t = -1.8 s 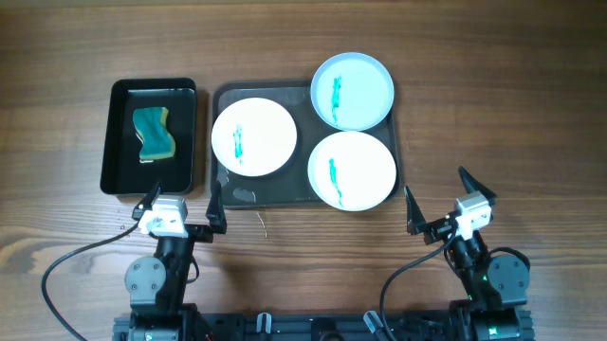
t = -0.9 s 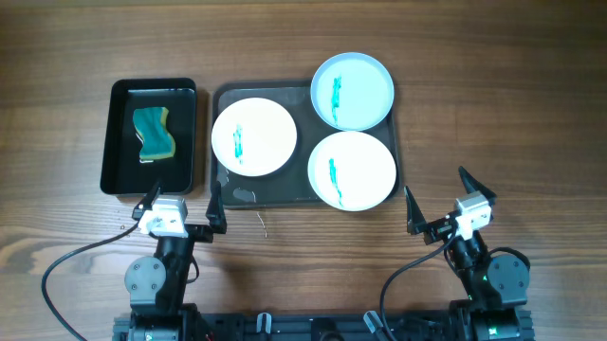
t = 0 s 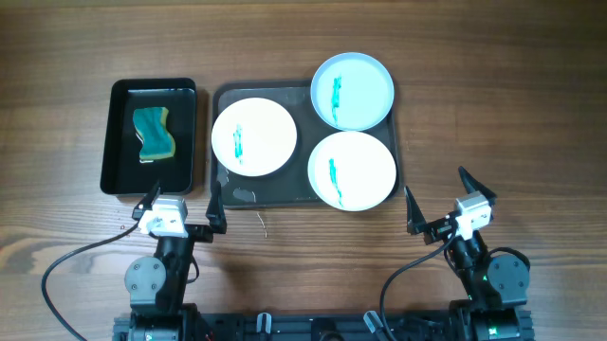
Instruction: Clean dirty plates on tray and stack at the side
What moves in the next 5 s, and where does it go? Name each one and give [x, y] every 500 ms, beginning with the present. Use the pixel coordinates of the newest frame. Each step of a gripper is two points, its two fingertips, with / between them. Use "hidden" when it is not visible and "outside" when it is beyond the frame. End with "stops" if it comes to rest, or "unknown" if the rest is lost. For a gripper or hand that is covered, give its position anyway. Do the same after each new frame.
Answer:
robot's left gripper: [163, 179]/[214, 182] [163, 179]/[214, 182] [163, 179]/[214, 182] [167, 181]/[216, 184] [160, 167]/[212, 169] [147, 139]/[202, 136] [157, 123]/[209, 116] [148, 128]/[201, 118] [135, 133]/[189, 119] [136, 134]/[190, 120] [124, 136]/[169, 120]
robot's right gripper: [408, 185]/[457, 170] [408, 186]/[458, 169] [408, 186]/[458, 169] [408, 185]/[457, 169] [404, 174]/[451, 157] [389, 138]/[432, 125] [379, 110]/[415, 109] [303, 118]/[325, 120] [292, 135]/[303, 136] [293, 135]/[298, 135] [295, 135]/[295, 135]

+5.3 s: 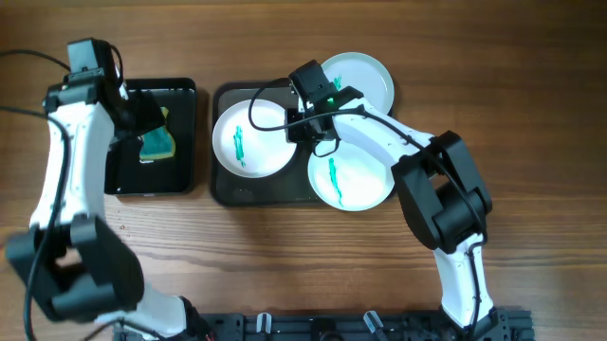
green and yellow sponge: [154, 134] [154, 135] [151, 134] [143, 127] [149, 120] [191, 123] [236, 137] [249, 143] [254, 147] [258, 150] [251, 152]
robot's left gripper: [123, 134]/[156, 120] [144, 131]/[161, 123] [154, 130]/[154, 130] [147, 123]/[147, 123] [138, 116]/[138, 116] [189, 106]/[189, 106] [232, 139]/[232, 139] [265, 136]/[265, 136] [248, 137]/[248, 137] [269, 141]/[269, 141] [236, 147]/[236, 147]

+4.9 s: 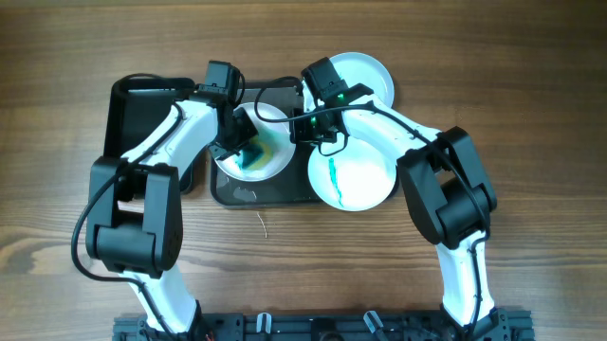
green and yellow sponge: [253, 152] [243, 152] [244, 144] [262, 140] [245, 150] [257, 148] [256, 150] [254, 138] [211, 126] [192, 126] [173, 126]
white plate: [254, 142] [253, 142] [254, 142] [255, 144] [255, 146] [254, 146] [254, 146] [253, 145] [256, 140] [268, 118] [280, 96]
robot's left gripper: [240, 145]/[240, 145] [234, 141]/[234, 141] [239, 136]/[239, 136] [262, 126]/[262, 126] [233, 139]/[233, 139] [254, 130]/[254, 130] [252, 145]/[252, 145] [245, 135]/[245, 135] [193, 109]/[193, 109] [151, 114]/[151, 114] [152, 114]/[152, 114]
robot's right gripper: [294, 139]/[294, 140] [294, 140]/[294, 140] [294, 140]/[294, 140] [295, 139]/[295, 139] [294, 140]/[294, 140] [294, 140]/[295, 140] [294, 140]/[294, 140] [294, 140]/[294, 140] [298, 143]/[298, 143] [304, 111]/[304, 111] [310, 95]/[310, 94]

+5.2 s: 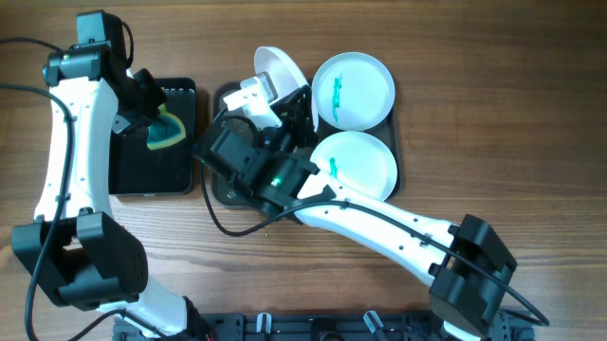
green and yellow sponge: [165, 126] [166, 126] [168, 127] [174, 126] [177, 124] stops
white plate: [285, 87] [269, 118] [266, 133] [336, 105] [405, 122] [446, 132] stops
white plate: [352, 170] [352, 170] [352, 170] [352, 170] [352, 170] [352, 170] [352, 170] [352, 170] [349, 172] [322, 181] [274, 162]
robot's left gripper: [152, 114]/[152, 114] [152, 114]/[152, 114] [155, 115]/[155, 114] [165, 113]/[165, 113] [169, 111]/[169, 111] stops
robot's right gripper: [308, 87]/[309, 87] [306, 91]/[306, 91] [302, 112]/[302, 111] [446, 83]/[446, 83] [483, 145]/[483, 146] [484, 142]/[495, 151] [430, 149]/[447, 161] [399, 171]/[413, 175] [392, 175]/[398, 177] [366, 183]/[366, 183] [309, 159]/[309, 159]

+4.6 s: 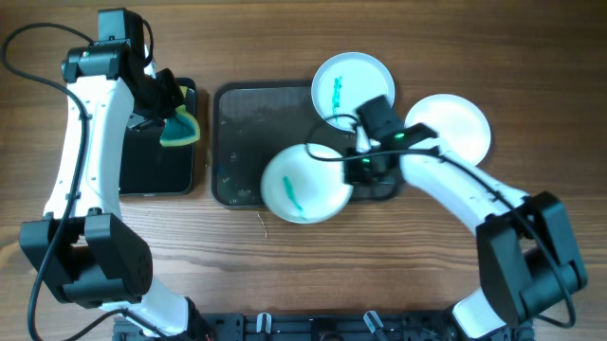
green and yellow sponge: [179, 121] [179, 121] [191, 119] [210, 122] [235, 128] [257, 145] [265, 152] [263, 157] [259, 148] [264, 140] [267, 140]
white plate: [306, 183] [266, 156] [266, 155] [267, 155] [263, 148] [263, 147] [262, 146] stops
robot's left gripper: [171, 111]/[171, 111] [171, 111]/[171, 111] [184, 110]/[184, 110] [202, 112]/[202, 112] [231, 120]/[231, 120] [251, 145]/[251, 145] [261, 142]/[261, 142] [255, 150]/[255, 150] [255, 133]/[255, 133] [223, 156]/[223, 156] [233, 139]/[245, 137]
robot's right gripper: [347, 176]/[347, 176] [309, 159]/[309, 159] [308, 139]/[320, 142] [307, 149]/[308, 149] [304, 151]/[305, 151] stops

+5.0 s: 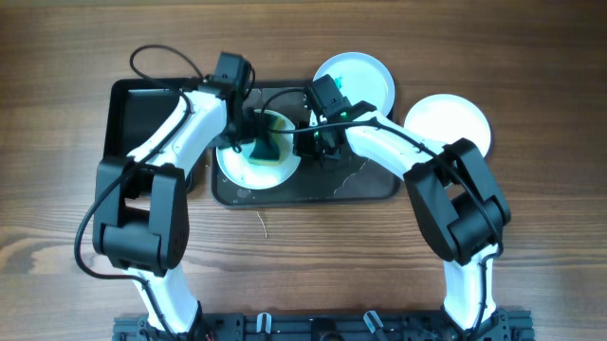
green and yellow sponge: [267, 140] [268, 142] [269, 144] [270, 147] [234, 165] [262, 156] [284, 148] [280, 146] [277, 144] [264, 142] [241, 139]
white plate: [259, 150] [260, 151] [260, 152] [259, 154] [256, 156] [269, 149] [280, 143] [279, 143] [278, 142] [278, 142] [288, 135]
robot's left gripper: [233, 139]/[245, 137] [251, 125]/[264, 122] [259, 132]/[272, 128] [264, 145]/[264, 145] [227, 159]/[227, 159] [250, 157]/[250, 157] [286, 139]/[286, 139] [246, 141]/[246, 141] [288, 148]/[288, 148] [252, 139]/[252, 139] [233, 116]/[233, 116]
robot's right gripper: [300, 152]/[301, 153] [300, 153]/[300, 153] [300, 153]/[300, 153] [299, 153]/[300, 153] [296, 155]/[297, 155] [315, 150]/[315, 150] [320, 146]/[321, 146] [318, 146]/[319, 146] [320, 146]/[320, 146] [319, 146]/[320, 146] [324, 146]/[325, 147]

